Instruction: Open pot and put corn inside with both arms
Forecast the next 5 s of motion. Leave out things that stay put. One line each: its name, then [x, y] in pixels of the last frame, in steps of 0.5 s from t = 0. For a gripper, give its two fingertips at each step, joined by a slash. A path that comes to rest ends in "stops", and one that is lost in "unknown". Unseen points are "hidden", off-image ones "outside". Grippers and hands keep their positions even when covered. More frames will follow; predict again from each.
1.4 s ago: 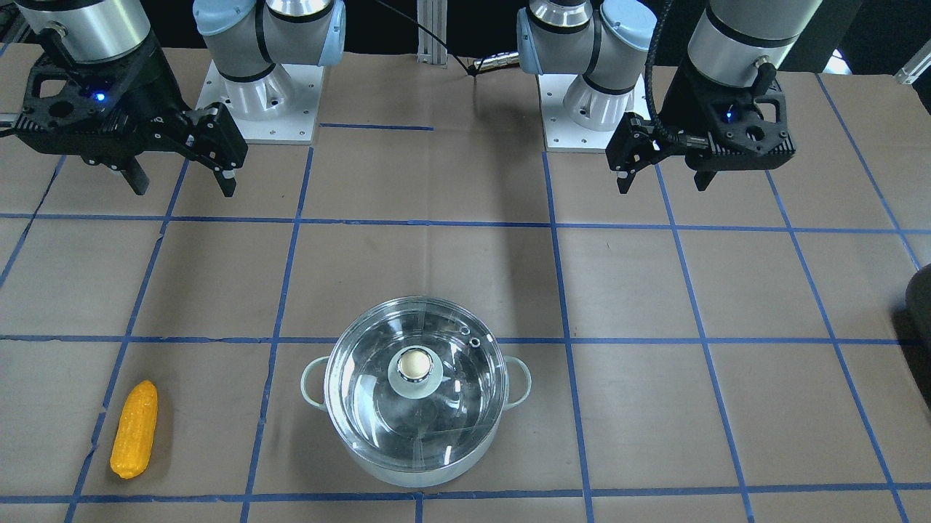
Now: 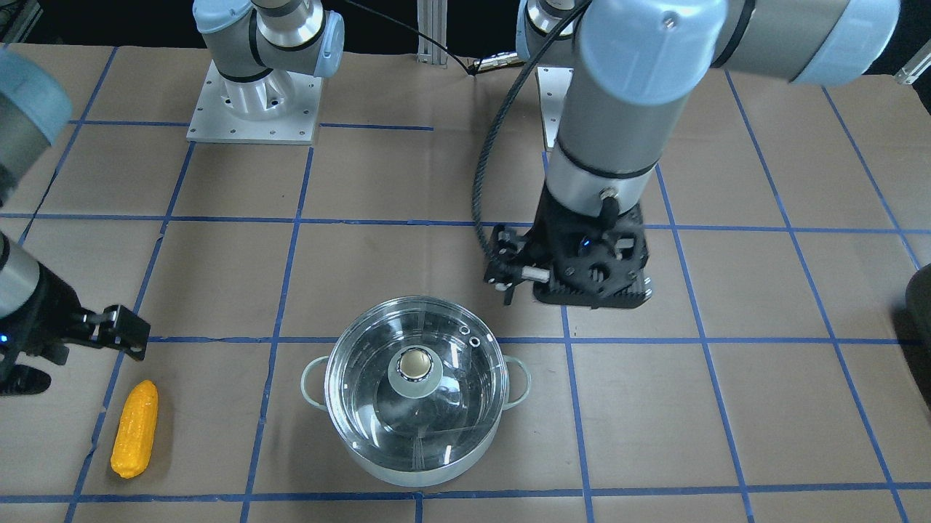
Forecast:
yellow corn cob: [134, 430] [136, 430] [130, 424] [105, 403] [118, 363] [148, 331] [248, 361] [348, 390] [418, 411] stops
glass pot lid: [416, 381] [416, 381] [416, 381] [416, 381] [419, 379] [434, 379] [521, 391] [607, 403] [667, 413] [660, 419] [658, 421]
robot's left gripper: [588, 301]/[510, 297] [472, 392]/[397, 391] [450, 394]/[380, 393] [446, 374]/[378, 375] [437, 372]/[392, 373] [456, 361]/[417, 361] [671, 360]/[631, 361] [698, 388]/[665, 390] [691, 407]/[661, 410] [698, 407]/[650, 412] [694, 351]/[632, 356]
robot's right gripper: [143, 351]/[70, 354] [170, 414]/[107, 420] [167, 426]/[129, 430] [136, 409]/[108, 412] [117, 340]/[85, 343] [169, 326]/[137, 329] [302, 366]/[273, 369] [425, 391]/[400, 393] [443, 389]/[393, 392] [388, 315]/[316, 319] [292, 196]/[216, 197]

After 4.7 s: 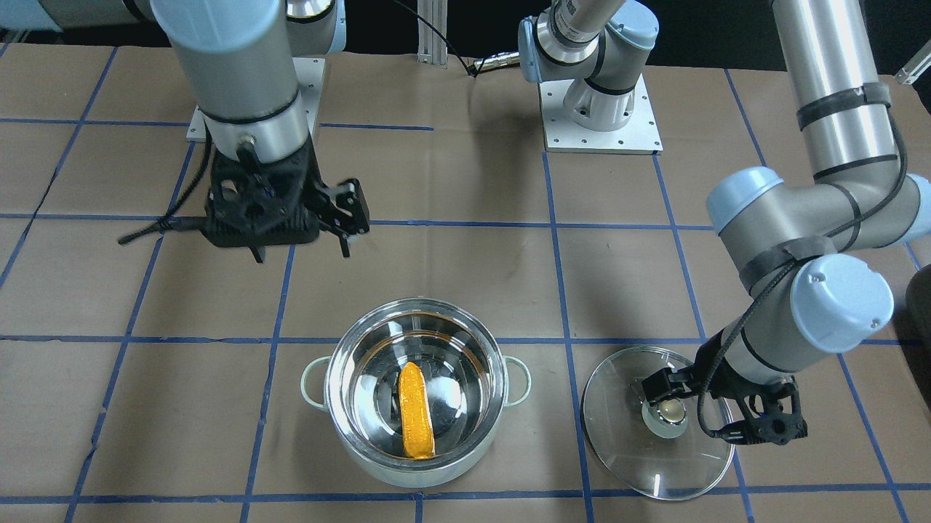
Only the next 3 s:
robot's left gripper: [705, 392]/[649, 399] [674, 309]/[607, 310] [630, 235]/[559, 228] [632, 204]/[563, 198] [641, 191]/[572, 187] stops
robot's right gripper: [343, 253]/[266, 257] [282, 184]/[206, 184] stops

